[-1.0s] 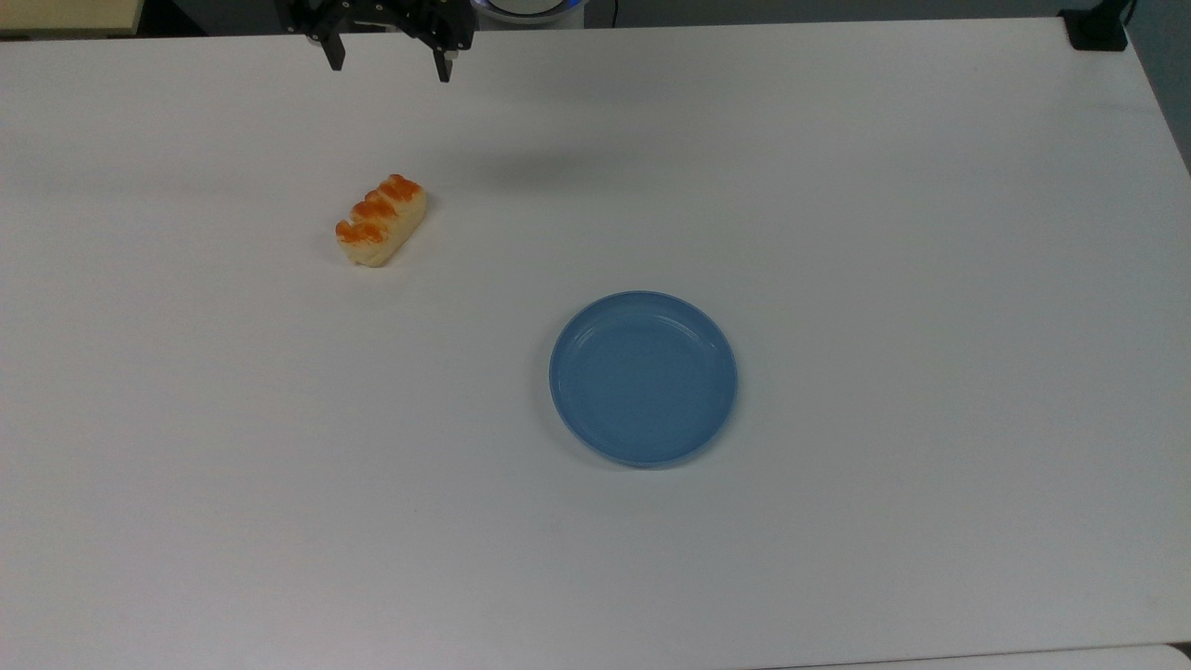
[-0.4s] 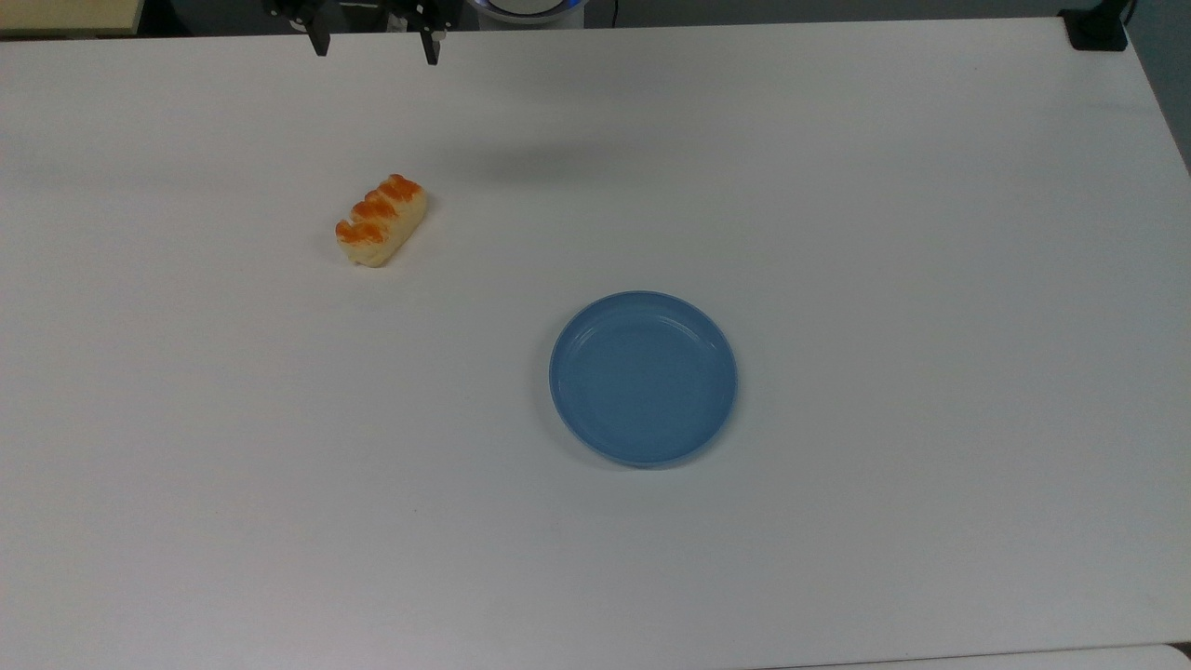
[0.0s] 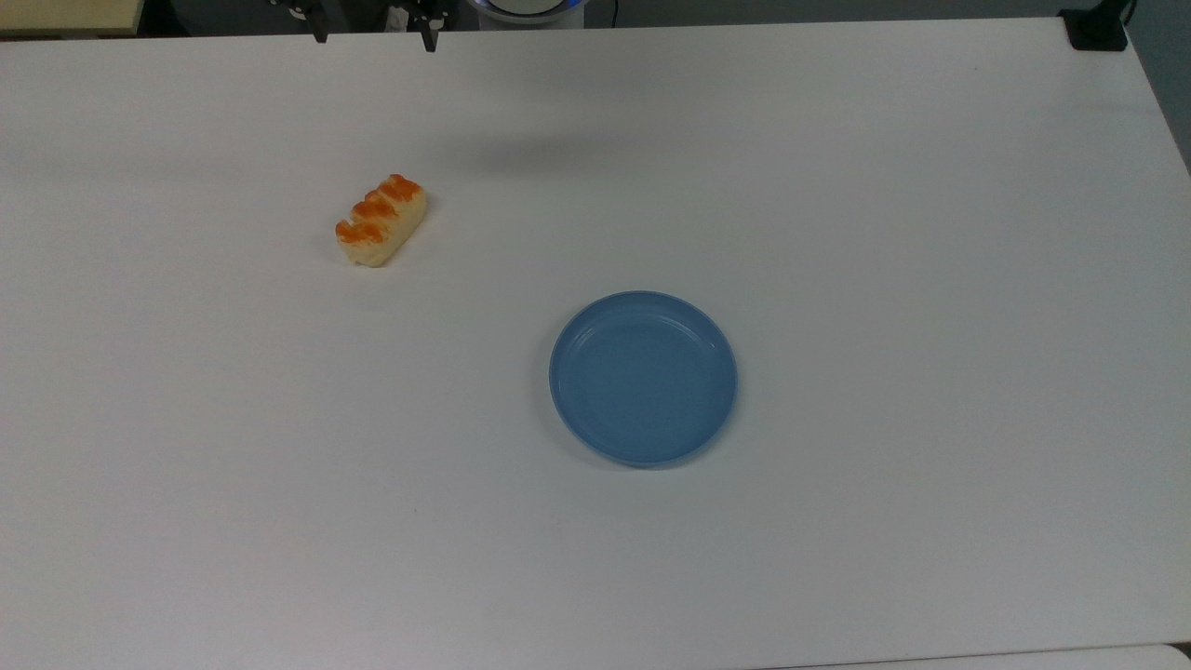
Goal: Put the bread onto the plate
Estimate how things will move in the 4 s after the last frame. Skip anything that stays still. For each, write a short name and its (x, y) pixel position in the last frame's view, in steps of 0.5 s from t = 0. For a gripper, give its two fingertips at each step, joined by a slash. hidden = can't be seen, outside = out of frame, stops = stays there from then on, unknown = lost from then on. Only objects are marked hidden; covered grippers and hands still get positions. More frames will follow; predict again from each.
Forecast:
golden bread roll: (381, 222) (381, 222) (381, 222) (381, 221) (370, 216) (500, 200) (583, 228) (635, 334) (628, 362)
black robot gripper: (322, 41)/(430, 50) (327, 98)/(425, 116) (336, 153)/(417, 187) (330, 195)/(403, 235) (348, 218)/(378, 238) (478, 197)/(514, 220) (557, 234)/(600, 260) (606, 334)/(652, 364) (586, 350)/(666, 386)

